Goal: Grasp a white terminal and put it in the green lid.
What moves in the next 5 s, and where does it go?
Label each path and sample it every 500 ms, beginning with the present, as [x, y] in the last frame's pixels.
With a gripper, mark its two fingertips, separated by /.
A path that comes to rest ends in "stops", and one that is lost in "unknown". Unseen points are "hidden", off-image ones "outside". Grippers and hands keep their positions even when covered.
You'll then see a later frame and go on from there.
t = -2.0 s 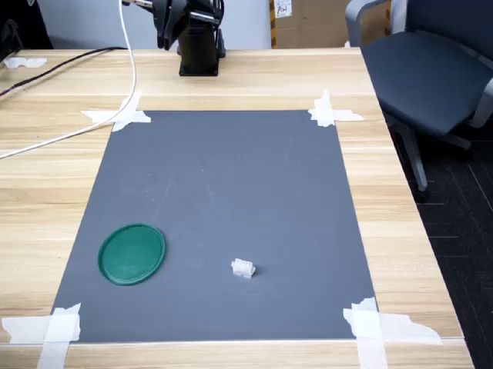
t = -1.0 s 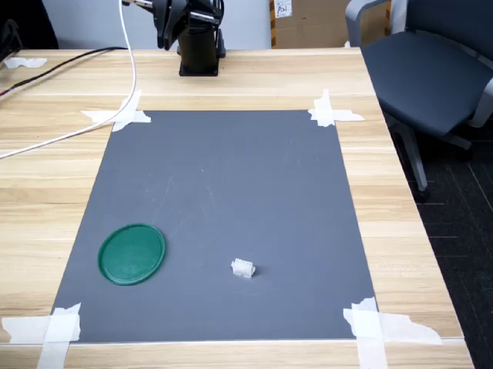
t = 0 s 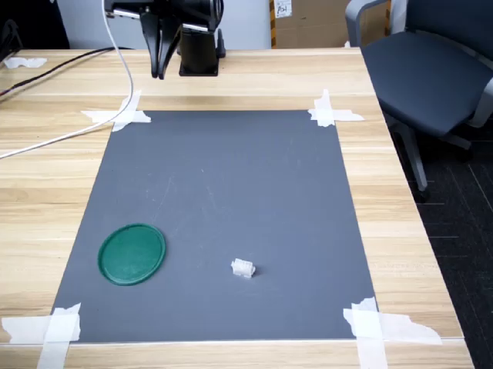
gripper: [160, 79]/[160, 79] [173, 99]/[173, 99] [208, 125]/[208, 125] [234, 172]/[230, 174] [254, 195]/[228, 215] [255, 211]/[230, 235] [256, 234]/[234, 263] [253, 251]/[234, 280] [250, 259]/[239, 275] [243, 262]/[237, 268] [165, 253]/[157, 259]

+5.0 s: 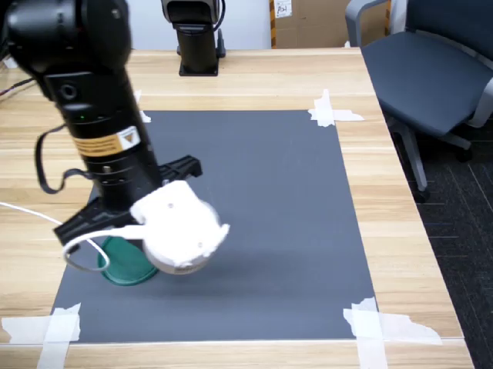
gripper: [165, 253]/[157, 259] [140, 235]/[132, 241] [133, 236]/[126, 242] [128, 240]/[121, 246] [133, 231]/[119, 245] [152, 229]/[121, 260] [147, 234]/[120, 249] [179, 202]/[179, 202] [174, 114]/[174, 114] [139, 14]/[139, 14] [134, 16]/[134, 16]

